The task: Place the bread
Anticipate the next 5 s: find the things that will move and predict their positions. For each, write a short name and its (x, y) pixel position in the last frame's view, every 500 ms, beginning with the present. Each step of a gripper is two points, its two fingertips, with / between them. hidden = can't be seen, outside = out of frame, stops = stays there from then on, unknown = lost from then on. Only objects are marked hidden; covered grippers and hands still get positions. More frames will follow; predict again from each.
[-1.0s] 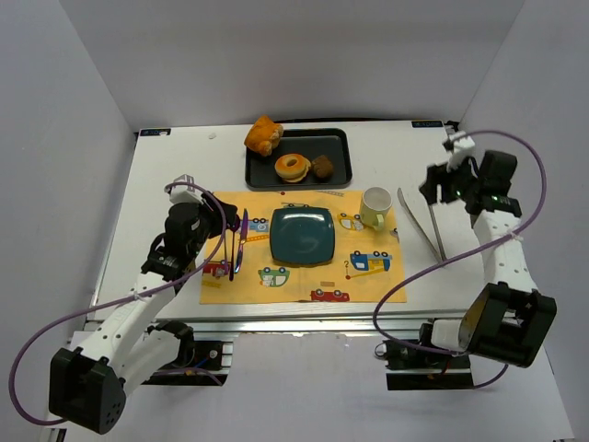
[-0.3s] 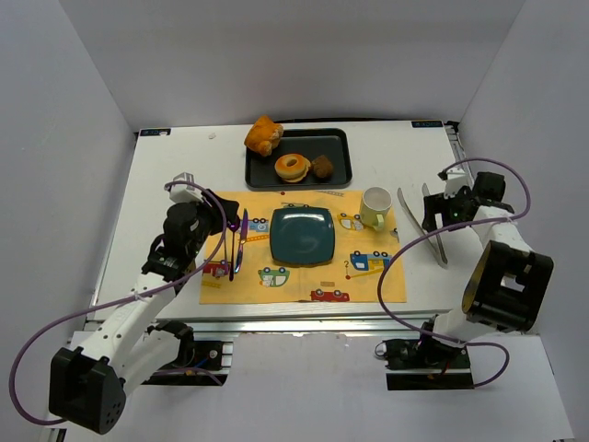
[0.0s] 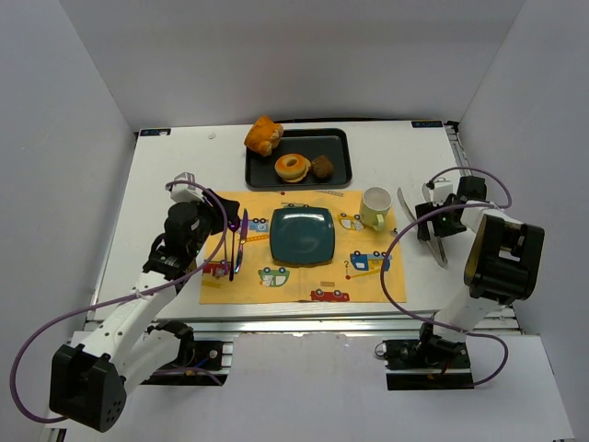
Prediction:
metal tongs: (427, 227) (419, 212) (376, 147) (343, 158) (330, 167) (327, 167) (324, 168) (324, 168) (324, 190) (330, 220) (330, 209)
bagel: (291, 166) (291, 166) (291, 166) (291, 166) (291, 166) (290, 167) (288, 168) (287, 167) (286, 187) (296, 222) (300, 227)
robot's right gripper: (420, 236)/(443, 230) (426, 229)/(426, 229) (386, 147)/(391, 140) (336, 168)/(338, 157) (325, 176)/(326, 164) (325, 173)/(326, 160) (326, 179)/(326, 168) (324, 174)/(324, 169) (335, 198)/(336, 193) (342, 228)/(342, 216) (331, 202)/(332, 194)

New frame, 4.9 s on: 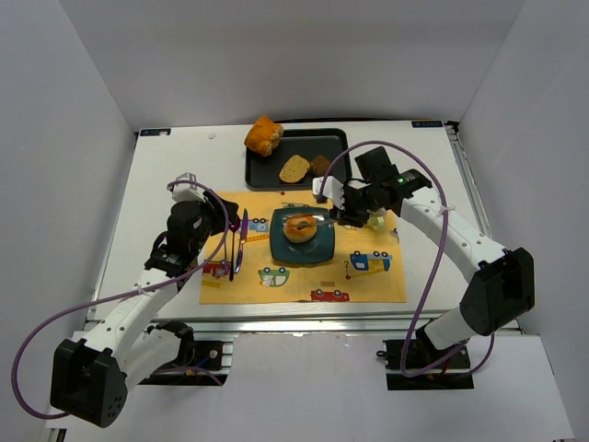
metal tongs: (329, 218) (331, 181) (331, 171) (334, 173) (334, 174) (330, 177) (328, 174) (336, 197) (345, 217) (355, 196) (417, 215)
bread slice: (294, 169) (294, 169) (294, 169) (294, 169) (294, 169) (293, 169) (286, 166) (291, 194) (296, 218) stops
robot's right gripper: (338, 223)/(338, 212) (323, 179)/(325, 170) (333, 173)/(333, 163) (341, 172)/(339, 161) (341, 175)/(339, 163) (337, 181)/(334, 170) (330, 169)/(330, 167) (350, 199)/(350, 197) (356, 227)/(354, 214) (362, 202)/(363, 199) (439, 224)/(442, 224)

